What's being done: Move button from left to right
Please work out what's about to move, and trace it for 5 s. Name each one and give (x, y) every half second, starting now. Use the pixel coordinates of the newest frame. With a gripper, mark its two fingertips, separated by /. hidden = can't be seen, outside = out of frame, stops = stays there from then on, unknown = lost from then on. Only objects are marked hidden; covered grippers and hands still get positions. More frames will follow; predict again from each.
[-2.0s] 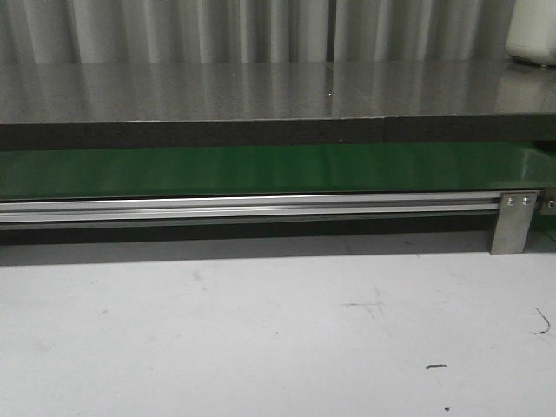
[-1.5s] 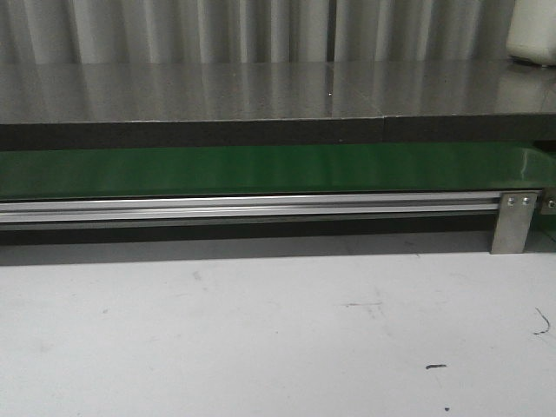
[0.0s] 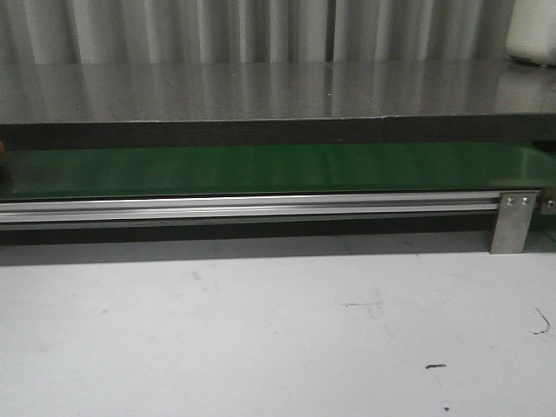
black push button with orange cap: (0, 162) (16, 161) (54, 161) (90, 160) (128, 159) (167, 159) (207, 158) (245, 157) (282, 156) (321, 155) (359, 154)

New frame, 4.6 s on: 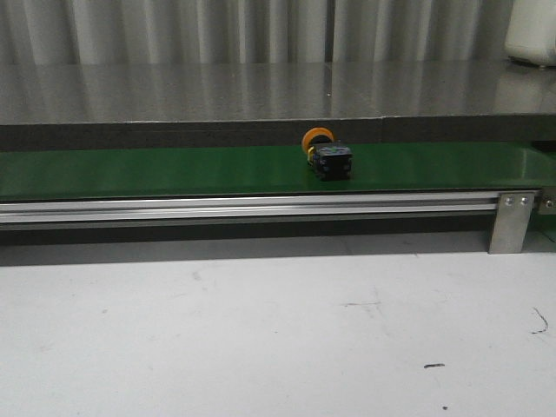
black push button with orange cap: (328, 155) (366, 154) (404, 152) (442, 151) (459, 143) (506, 101) hidden hidden hidden hidden hidden
black gripper: outside outside (480, 96)/(554, 83) (422, 155)/(489, 144) (443, 159)/(475, 152) (493, 116)/(525, 111) outside outside outside (523, 20)/(554, 7) outside

